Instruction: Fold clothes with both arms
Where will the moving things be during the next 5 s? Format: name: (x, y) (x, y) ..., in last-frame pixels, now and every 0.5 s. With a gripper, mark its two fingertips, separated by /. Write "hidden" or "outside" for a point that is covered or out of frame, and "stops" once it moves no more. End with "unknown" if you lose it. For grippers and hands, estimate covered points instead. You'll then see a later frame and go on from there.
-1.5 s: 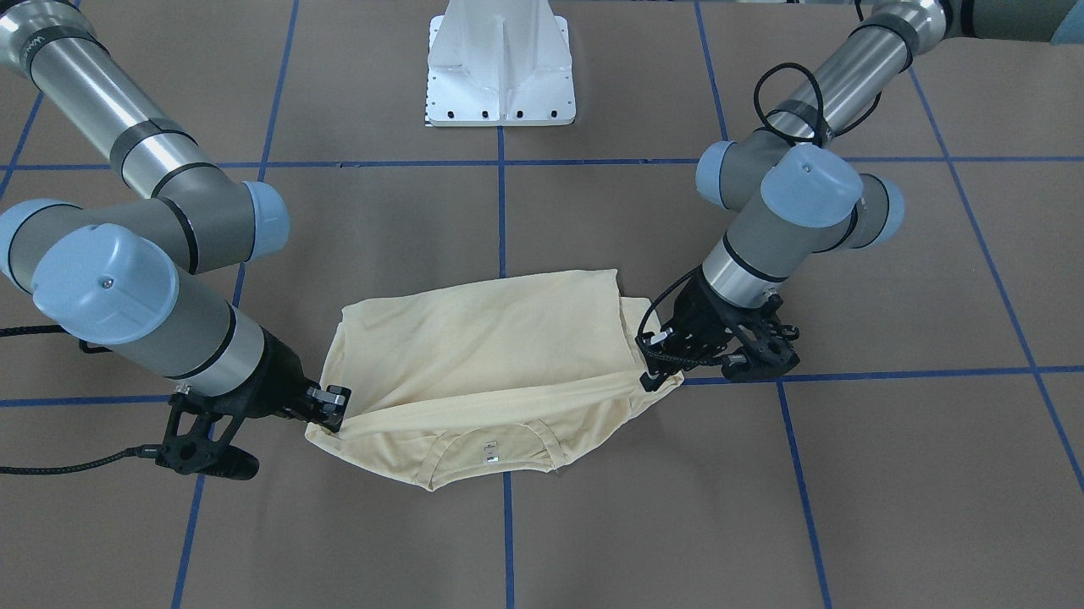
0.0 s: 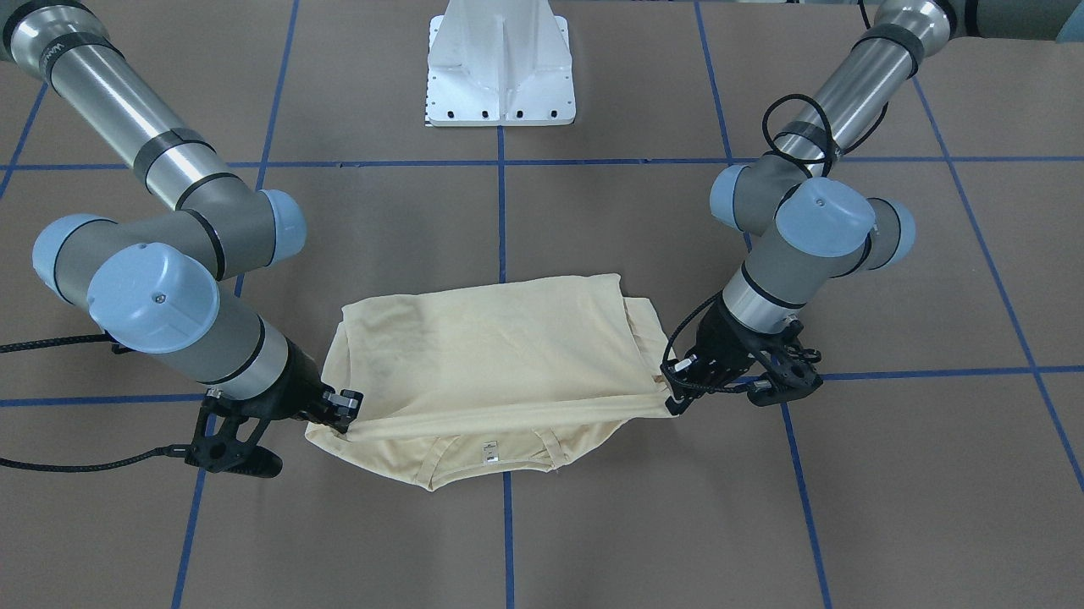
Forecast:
cream T-shirt: (488, 374) (489, 375) (489, 375) (490, 376) (490, 376) (490, 376) (490, 376) (490, 376) (488, 374) (478, 361) (441, 307)
robot's left gripper: (672, 411)/(671, 411) (652, 406)/(651, 406) (663, 398)/(638, 403) (691, 376)/(643, 384) (696, 359)/(647, 363) (692, 345)/(641, 349) (692, 342)/(641, 346) (694, 343)/(643, 347) (694, 343)/(644, 348) (698, 345)/(647, 350) (706, 349)/(655, 355)
robot's right gripper: (344, 426)/(343, 426) (356, 422)/(355, 422) (356, 427)/(336, 425) (365, 419)/(303, 416) (365, 346)/(309, 346) (370, 318)/(317, 314) (376, 317)/(327, 312) (362, 312)/(347, 310) (355, 311)/(354, 310) (355, 280)/(353, 280) (318, 195)/(317, 195)

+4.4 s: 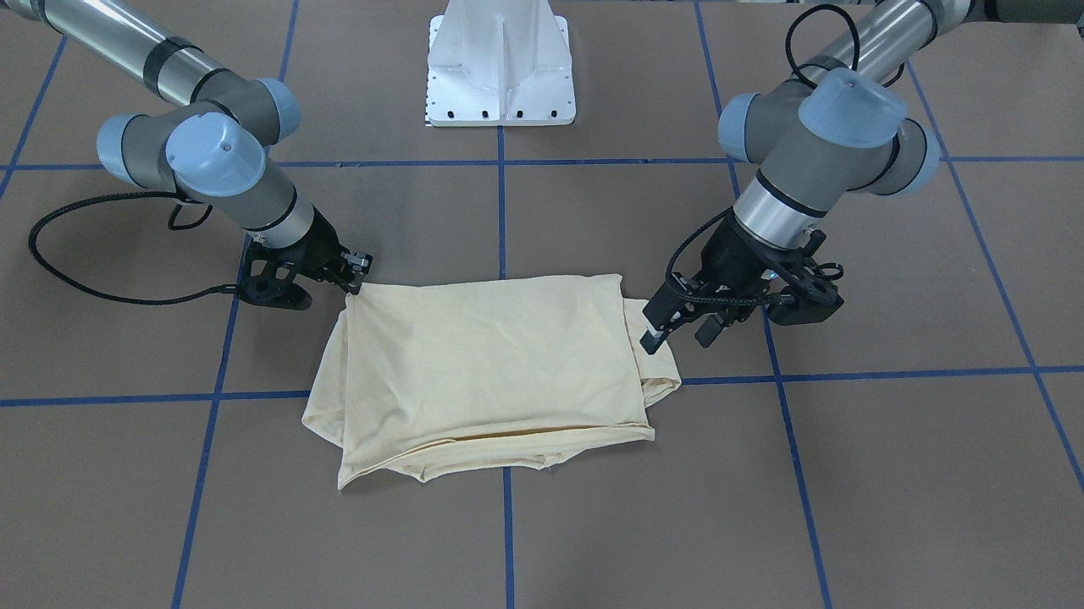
cream T-shirt: (484, 370) (448, 317) (411, 263) (383, 222) (383, 222) (383, 222) (383, 222) (383, 222) (383, 222) (387, 224) (392, 228)
robot's left gripper: (697, 345)/(646, 349) (705, 349)/(654, 355) (714, 352)/(664, 358) (718, 352)/(668, 359) (655, 281)/(604, 278) (559, 203)/(514, 203) (543, 216)/(501, 223) (538, 223)/(499, 229) (532, 220)/(495, 226) (520, 221)/(497, 225) (506, 221)/(505, 221)
robot's right gripper: (356, 293)/(355, 293) (325, 210)/(323, 210) (325, 119)/(323, 119) (362, 74)/(340, 71) (399, 123)/(348, 121) (360, 173)/(305, 177) (345, 186)/(287, 196) (347, 187)/(289, 198) (345, 190)/(287, 199) stops

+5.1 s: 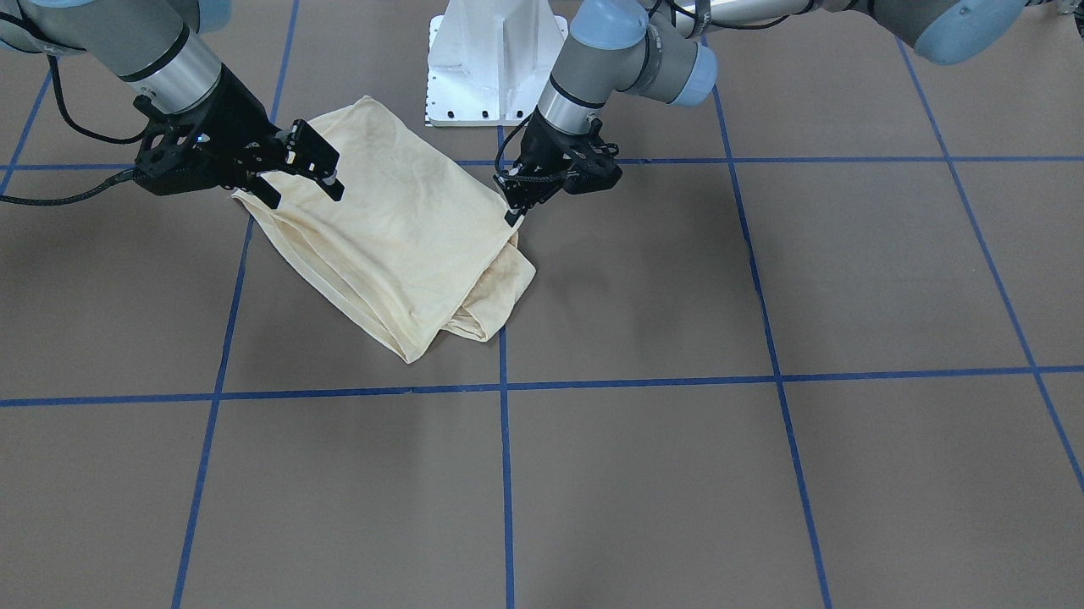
cream T-shirt: (393, 228) (432, 261) (471, 298) (477, 323) (482, 339) stops
robot's left gripper: (509, 224)/(509, 224) (547, 265)/(547, 265) (582, 343)/(582, 343) (567, 411)/(566, 411) (581, 430)/(567, 433) (626, 406)/(570, 412) (672, 366)/(616, 367) (682, 363)/(627, 366) stops
robot's right gripper: (340, 197)/(282, 205) (336, 200)/(278, 207) (335, 202)/(277, 209) (331, 207)/(273, 212) (330, 215)/(272, 221) (360, 251)/(297, 262) (409, 267)/(349, 283) (420, 248)/(370, 261) (407, 235)/(369, 245) (404, 240)/(378, 246) (409, 232)/(385, 238)

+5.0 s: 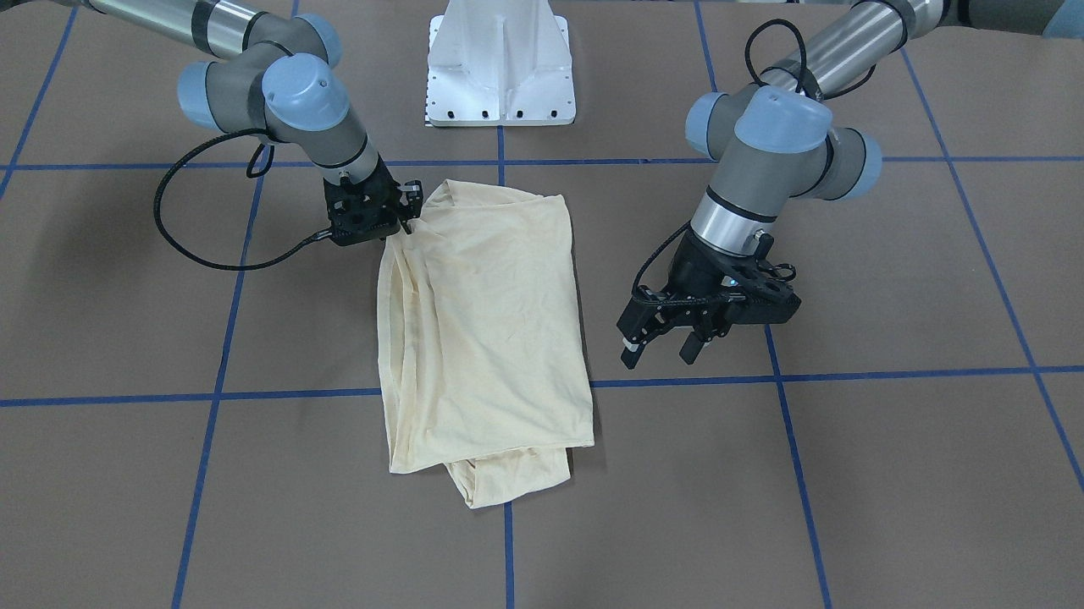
cream T-shirt: (484, 340) (484, 340) (482, 338) (474, 331) (467, 324) stops
robot's left gripper: (682, 362)/(627, 365) (681, 362)/(626, 364) (680, 361)/(625, 363) (679, 361)/(625, 363) (678, 361)/(623, 363) (668, 351)/(612, 350) (658, 341)/(600, 335) (656, 340)/(598, 334) stops
robot's right gripper: (409, 232)/(384, 238) (402, 228)/(391, 231) (385, 219)/(384, 220) (368, 205)/(366, 205) (381, 198)/(355, 204) (397, 199)/(343, 212) (413, 230)/(361, 244) (420, 269)/(373, 282) (410, 296)/(370, 308) (399, 302)/(374, 309) (388, 305)/(385, 306)

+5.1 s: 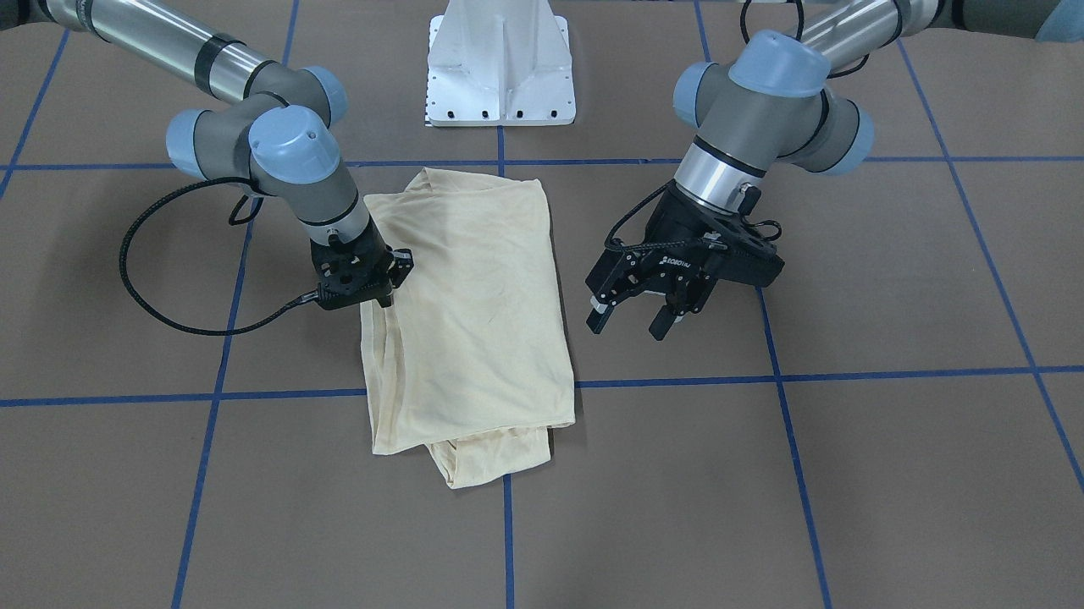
robot's right gripper: (387, 305)/(387, 305) (386, 305)/(386, 305) (391, 304)/(382, 306) (391, 304)/(381, 307) (389, 305)/(378, 308) (387, 306)/(381, 307) (389, 307)/(384, 308) (389, 307)/(384, 309) (387, 307)/(387, 307) (383, 307)/(382, 307) (366, 309)/(365, 309)

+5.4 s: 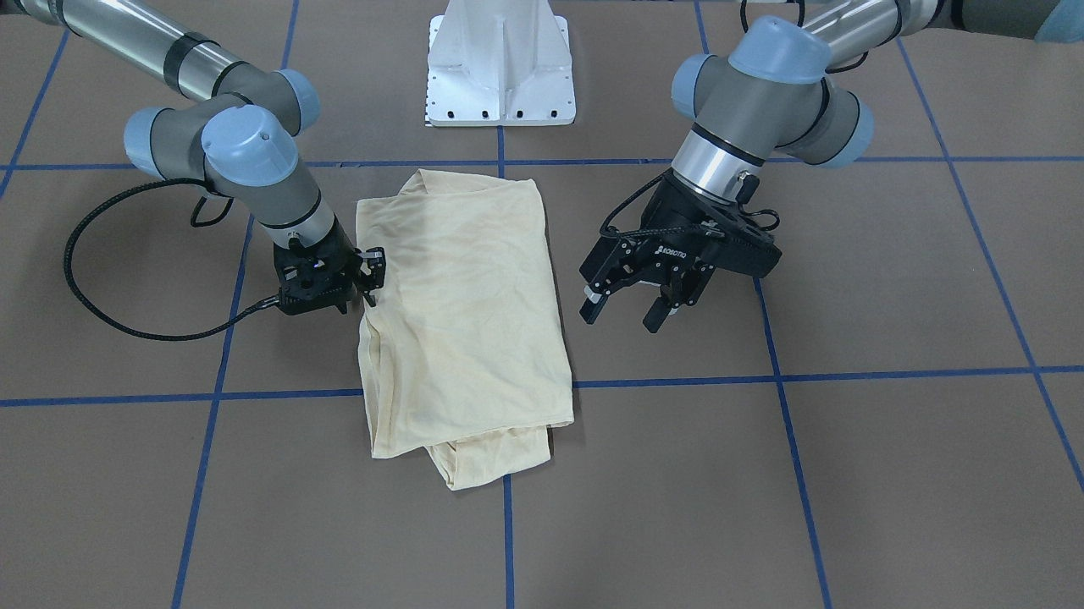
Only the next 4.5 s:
robot's left gripper: (645, 330)/(586, 320) (646, 330)/(587, 320) (645, 330)/(586, 320) (645, 329)/(586, 319) (645, 329)/(586, 319) (645, 330)/(586, 320) (645, 330)/(586, 320) (644, 329)/(585, 319) (641, 325)/(583, 314) (596, 263)/(545, 254)
robot's right gripper: (372, 305)/(347, 311) (391, 315)/(332, 332) (398, 352)/(344, 367) (395, 376)/(372, 382) (392, 377)/(370, 384) (381, 381)/(381, 381) (370, 385)/(370, 385) (345, 390)/(336, 393) (375, 381)/(323, 397) (391, 336)/(328, 350)

